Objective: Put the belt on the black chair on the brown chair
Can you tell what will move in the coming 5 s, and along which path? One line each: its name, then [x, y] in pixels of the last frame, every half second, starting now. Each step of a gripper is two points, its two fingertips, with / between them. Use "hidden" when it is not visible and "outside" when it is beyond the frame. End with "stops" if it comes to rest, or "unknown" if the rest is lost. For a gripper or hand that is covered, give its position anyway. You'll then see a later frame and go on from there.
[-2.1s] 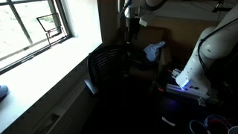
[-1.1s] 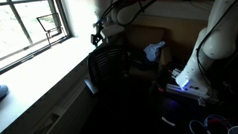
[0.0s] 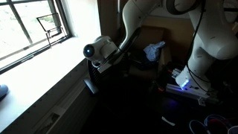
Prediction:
black belt: [95, 62] [95, 62] [95, 62] [95, 62] [95, 62] [94, 62] [93, 63] [92, 63] [89, 64] [90, 64] [92, 62]
robot gripper: [94, 68]/[105, 63] [96, 64]/[105, 59] [96, 60]/[105, 56] [95, 56]/[105, 54] [95, 53]/[105, 52] [93, 55]/[102, 54] [92, 58]/[100, 56] [90, 62]/[98, 59] [87, 64]/[91, 62] [90, 49]/[94, 48] [96, 27]/[101, 28]

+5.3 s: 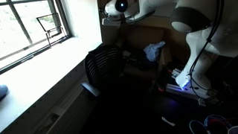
robot gripper: [100, 13]/[106, 14] [95, 35]/[102, 35] [89, 57]/[98, 56] [86, 61]/[95, 60] [85, 68]/[94, 60] [87, 67]/[94, 58] [88, 66]/[94, 57] [89, 65]/[93, 56] [92, 64]/[95, 55] [95, 63]/[96, 53] [95, 63]/[97, 53]

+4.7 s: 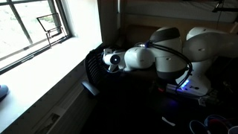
robot gripper: [96, 63]/[97, 53] [94, 62]/[96, 55] [92, 62]/[93, 60] [90, 61]/[91, 60] [83, 46]/[84, 44] [79, 28]/[80, 25] [79, 30]/[81, 26] [78, 44]/[83, 40] [77, 59]/[86, 54] [79, 60]/[88, 56] [83, 58]/[91, 54]

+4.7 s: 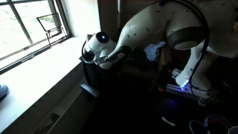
black belt: [91, 63] [91, 63] [91, 63] [91, 63] [91, 63] [91, 63] [90, 63] [89, 63] [89, 63] [90, 59] [91, 36]
robot gripper: [81, 60]/[90, 55] [84, 57]/[93, 53] [84, 59]/[93, 54] [84, 62]/[92, 55] [85, 62]/[92, 54] [86, 61]/[92, 53] [87, 62]/[92, 54] [87, 60]/[89, 56] [86, 58]/[87, 57] [88, 53]/[90, 52] [88, 22]/[89, 20]

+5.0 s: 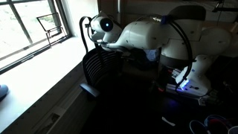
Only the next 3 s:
black belt: [91, 36] [107, 26] [122, 21] [138, 24] [146, 22] [144, 19] [143, 20]
robot gripper: [88, 22]/[89, 20] [104, 9]/[105, 8] [120, 2]/[121, 1] [134, 5]/[135, 4] [141, 7]/[142, 6] outside outside

